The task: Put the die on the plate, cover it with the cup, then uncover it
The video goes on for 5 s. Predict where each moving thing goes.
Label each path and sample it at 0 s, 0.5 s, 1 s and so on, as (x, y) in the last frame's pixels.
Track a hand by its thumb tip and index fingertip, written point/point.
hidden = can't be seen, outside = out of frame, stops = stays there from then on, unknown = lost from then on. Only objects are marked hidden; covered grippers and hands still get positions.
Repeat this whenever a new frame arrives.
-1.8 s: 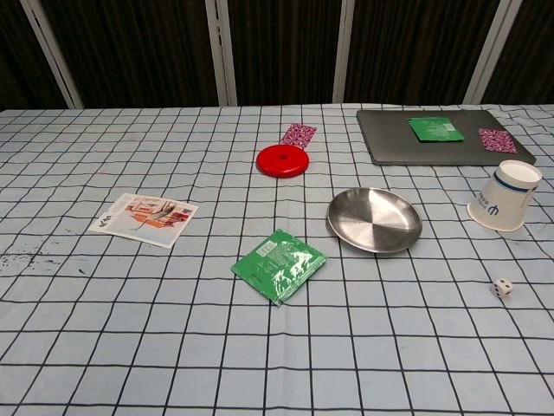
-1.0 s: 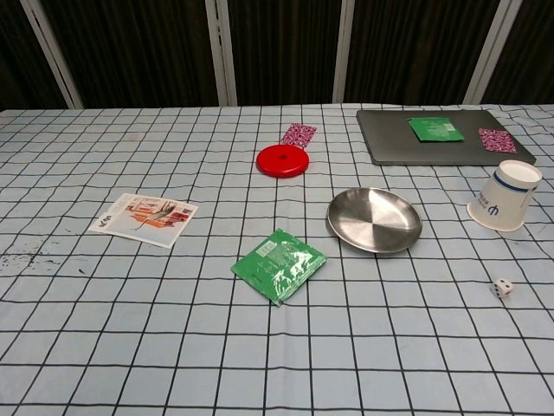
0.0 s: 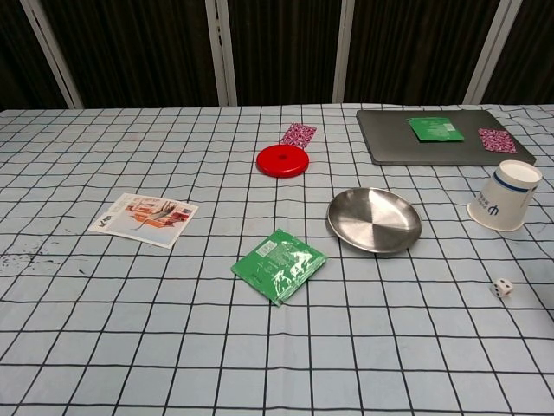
white die: (501, 288) (501, 288) (501, 288) (501, 288) (501, 288) (501, 288) (503, 291) (502, 289) (471, 259) (405, 229) (364, 211)
five-fingered robot hand: outside outside (522, 303)/(493, 263) (512, 295)/(488, 265) (506, 296)/(487, 272) (505, 297)/(489, 275) (506, 298)/(497, 280) (505, 295)/(497, 280) (472, 266)/(463, 250) (405, 235)/(398, 220) (363, 216)/(359, 202)

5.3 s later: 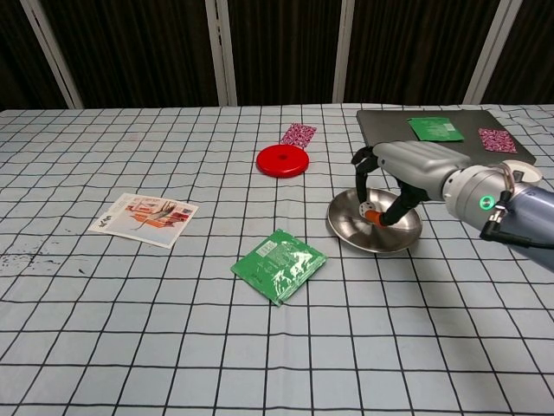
white die: (368, 210) (381, 216) (381, 223) stops
five-fingered robot hand: (367, 214)/(363, 200) (381, 219)/(376, 207) (385, 225)/(373, 198) (394, 217)/(371, 160) (452, 197)/(423, 134) (487, 205)/(459, 153) (507, 198)/(486, 161) (523, 193)/(503, 163) (521, 190)/(502, 161) (521, 187)/(503, 160) (525, 191)/(507, 165)

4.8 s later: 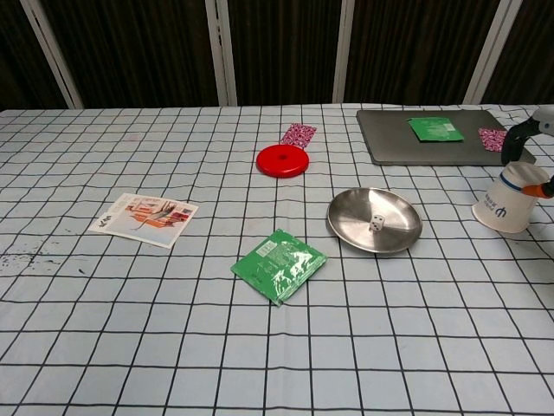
white paper cup: (511, 198) (515, 199) (520, 200) (520, 201) (492, 188) (421, 193) (381, 202) (375, 197) (370, 192) (397, 195) (383, 224)
round metal plate: (374, 220) (374, 220) (374, 220) (374, 220) (374, 220) (374, 220) (376, 219) (378, 217) (379, 217) (387, 215) (385, 234)
five-fingered robot hand: (523, 190)/(506, 164) (527, 193)/(509, 167) (535, 195)/(517, 169) (533, 197)/(515, 171) (505, 182)/(486, 156) (431, 187)/(412, 161) (388, 197)/(369, 171) (382, 194)/(364, 167) (377, 189)/(360, 162) (405, 193)/(387, 166) (391, 222)/(369, 193)

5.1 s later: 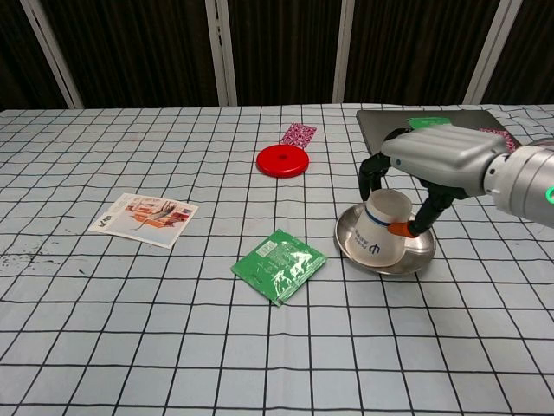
white paper cup: (380, 230) (359, 220) (380, 198) (404, 193) (403, 204) (391, 196) (411, 159) (488, 100) (515, 132) (519, 155) (510, 185)
round metal plate: (385, 238) (370, 238) (385, 218) (397, 213) (401, 215) stops
five-fingered robot hand: (389, 228)/(365, 198) (364, 218)/(343, 191) (385, 196)/(369, 168) (409, 194)/(392, 168) (403, 212)/(381, 185) (379, 207)/(360, 181) (396, 167)/(383, 140) (474, 99)/(473, 64) (504, 128)/(504, 97) (510, 149)/(504, 121) (505, 174)/(499, 137)

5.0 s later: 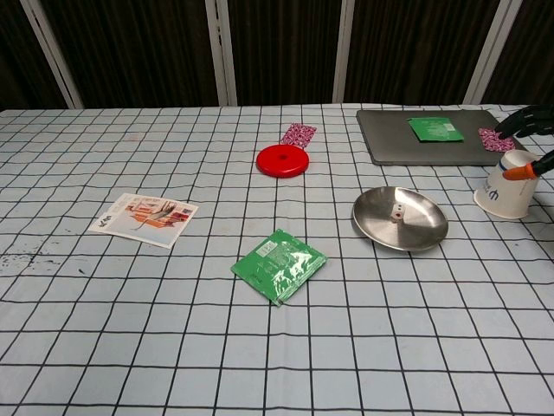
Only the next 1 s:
robot's right hand: (506, 153) outside outside

